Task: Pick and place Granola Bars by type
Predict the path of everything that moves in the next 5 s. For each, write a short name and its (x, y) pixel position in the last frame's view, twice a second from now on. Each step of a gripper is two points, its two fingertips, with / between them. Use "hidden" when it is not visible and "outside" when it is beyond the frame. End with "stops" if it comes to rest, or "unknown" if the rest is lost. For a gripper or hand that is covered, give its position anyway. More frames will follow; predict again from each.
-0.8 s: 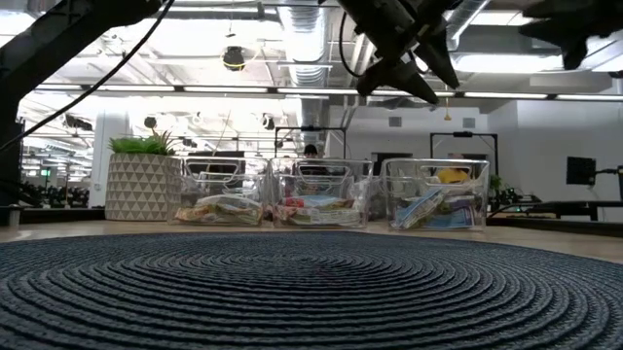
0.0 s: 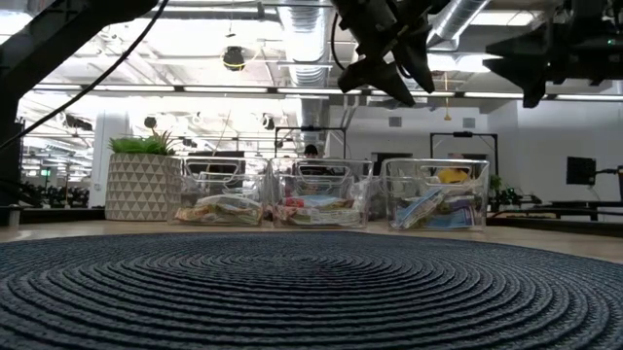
robot's left gripper: (415, 103)/(432, 90) (413, 104)/(429, 92) (412, 105)/(429, 92) (414, 104)/(432, 91) (402, 113)/(417, 102) (413, 129)/(423, 117) (353, 133)/(360, 115) (216, 149)/(210, 132) (147, 147)/(133, 129) (152, 113)/(133, 100) (151, 89)/(132, 75)
robot's right gripper: (485, 51)/(481, 62) (479, 74)/(476, 84) (476, 98)/(473, 107) stops

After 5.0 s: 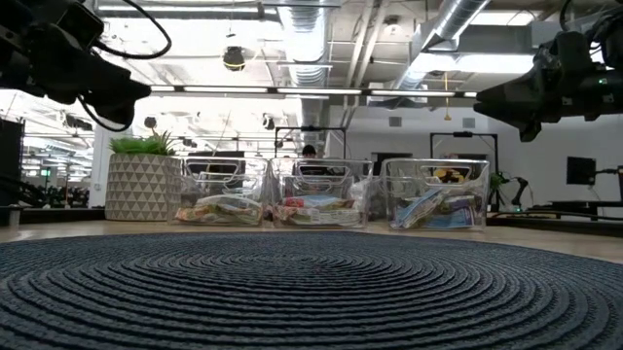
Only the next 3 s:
robot's left gripper: (151, 89)/(132, 75) (145, 67)/(124, 51) (140, 65)/(117, 49) stops

